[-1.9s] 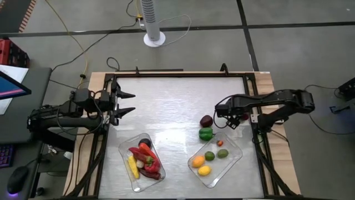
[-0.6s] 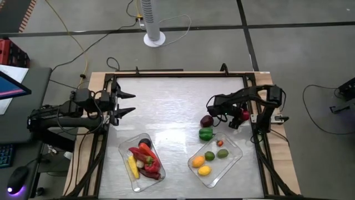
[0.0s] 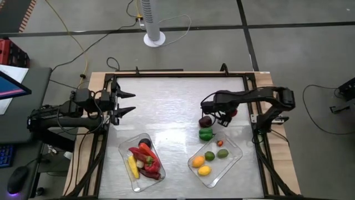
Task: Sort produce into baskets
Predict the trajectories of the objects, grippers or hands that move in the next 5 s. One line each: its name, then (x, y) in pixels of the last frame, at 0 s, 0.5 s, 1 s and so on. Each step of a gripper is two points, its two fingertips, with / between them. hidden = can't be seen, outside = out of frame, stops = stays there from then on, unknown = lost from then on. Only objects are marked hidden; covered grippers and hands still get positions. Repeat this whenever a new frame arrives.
red tomato: (231, 112) (203, 127) (189, 140) (199, 149) (209, 158) (215, 165) (215, 169) (217, 168) (219, 166) stops
robot's right gripper: (231, 117)/(236, 107) (201, 129)/(205, 119) (178, 150)/(178, 139) (169, 158)/(167, 145) (206, 159)/(209, 147) (216, 159)/(224, 145) (208, 133)/(215, 120) (200, 121)/(207, 108) (202, 126)/(209, 115) (203, 124)/(209, 114) (197, 124)/(203, 114)

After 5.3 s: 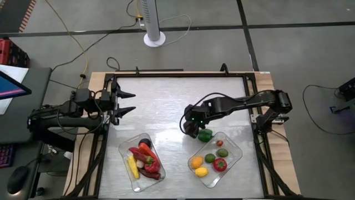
dark purple avocado: (190, 128) (202, 157) hidden hidden (208, 154) stops
green bell pepper: (205, 135) (205, 135) (205, 135) (206, 135) (206, 135) (210, 131) (212, 128) (212, 128) (214, 128) stops
green lime: (210, 158) hidden hidden hidden (214, 145) stops
robot's right gripper: (188, 129)/(194, 120) (202, 160)/(203, 148) (208, 160)/(214, 147) (204, 142)/(212, 128) (201, 136)/(206, 123) (205, 138)/(209, 126) (205, 132)/(209, 121) (201, 131)/(205, 120) (208, 131)/(212, 118) (206, 134)/(212, 121) (211, 134)/(216, 122)

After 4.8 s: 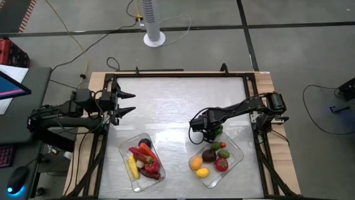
green bell pepper: (216, 129) (210, 128) (193, 135) (176, 144) (174, 148) (152, 152) (148, 150) stops
robot's left gripper: (136, 97)/(136, 107) (136, 96)/(136, 107) (135, 95)/(135, 106) (133, 106)/(129, 117) (132, 106)/(129, 118) (131, 102)/(128, 113) (132, 102)/(129, 113) (133, 103)/(130, 114) (130, 95)/(130, 106) (120, 93)/(121, 102) (126, 95)/(128, 103)
robot's right gripper: (211, 135)/(216, 122) (206, 133)/(210, 122) (189, 137)/(192, 125) (176, 150)/(177, 137) (175, 154)/(175, 141) (156, 158)/(154, 144) (144, 152)/(142, 136) (158, 142)/(159, 125) (183, 124)/(186, 108) (208, 106)/(213, 92) (229, 100)/(234, 86)

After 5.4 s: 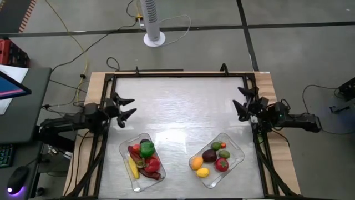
robot's right gripper: (233, 100)/(238, 87) (232, 100)/(237, 87) (222, 109)/(227, 96) stops

